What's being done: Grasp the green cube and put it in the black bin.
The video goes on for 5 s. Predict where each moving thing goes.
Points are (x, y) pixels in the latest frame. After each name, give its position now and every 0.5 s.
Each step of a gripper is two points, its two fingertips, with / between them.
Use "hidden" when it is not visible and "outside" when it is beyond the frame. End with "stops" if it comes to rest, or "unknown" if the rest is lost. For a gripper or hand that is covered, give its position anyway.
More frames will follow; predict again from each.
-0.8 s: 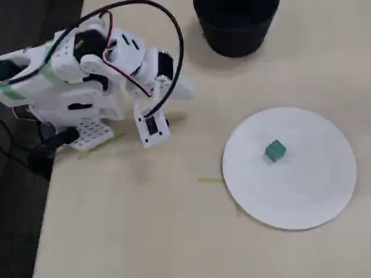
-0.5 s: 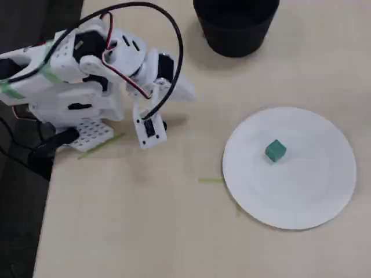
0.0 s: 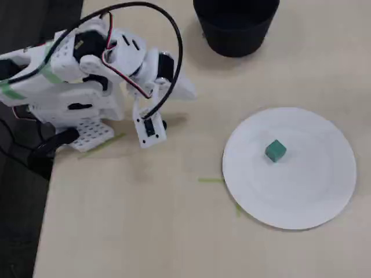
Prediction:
green cube: (275, 151) (275, 151) (275, 151) (275, 151) (275, 151) (275, 151) (275, 151) (275, 151) (276, 153) (307, 111) hidden
white robot gripper: (195, 98)/(194, 93) (219, 50)/(217, 45) (259, 80)/(254, 75) (277, 111)/(264, 102) (285, 130)/(264, 113) (286, 140)/(264, 121) (285, 148)/(264, 130) (285, 153)/(266, 137) (285, 158)/(269, 145) (316, 115)/(300, 106) outside

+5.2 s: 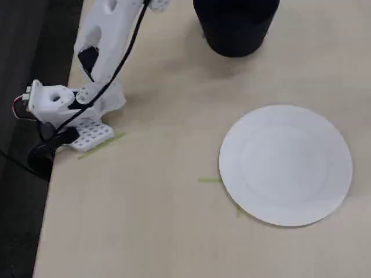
green cube: hidden hidden (238, 6) (219, 21) stops
white robot gripper: outside outside (253, 2)/(233, 7) outside (221, 57)/(220, 52) (211, 76)/(210, 71) (201, 96)/(200, 91) (200, 100)/(199, 95) (203, 100)/(201, 95) (205, 99)/(204, 94) (206, 99)/(204, 94)

